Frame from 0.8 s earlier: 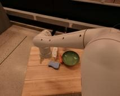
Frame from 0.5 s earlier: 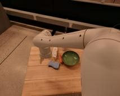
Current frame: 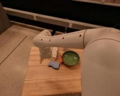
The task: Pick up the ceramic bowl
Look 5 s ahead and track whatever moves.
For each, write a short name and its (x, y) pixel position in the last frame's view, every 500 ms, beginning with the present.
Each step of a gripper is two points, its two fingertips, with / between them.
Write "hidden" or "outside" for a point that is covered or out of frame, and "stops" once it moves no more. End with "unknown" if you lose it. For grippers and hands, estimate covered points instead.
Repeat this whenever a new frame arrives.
robot's right gripper: (42, 63)/(54, 62) (42, 63)/(54, 62) (42, 63)/(54, 62) (43, 61)/(54, 59) (46, 52)/(57, 48) (48, 54)/(59, 50) (56, 59)/(67, 57) (60, 58)/(70, 57) (61, 59)/(70, 58) (64, 61)/(73, 59) (62, 61)/(71, 59)

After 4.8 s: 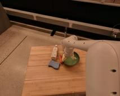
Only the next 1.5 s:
green ceramic bowl: (71, 58) (72, 58) (73, 57) (74, 57)
small orange packet: (61, 59) (62, 58) (64, 58) (65, 58)
robot's right gripper: (63, 61)/(72, 59) (61, 62)/(70, 60) (64, 61)/(67, 61) (66, 59)/(66, 59)

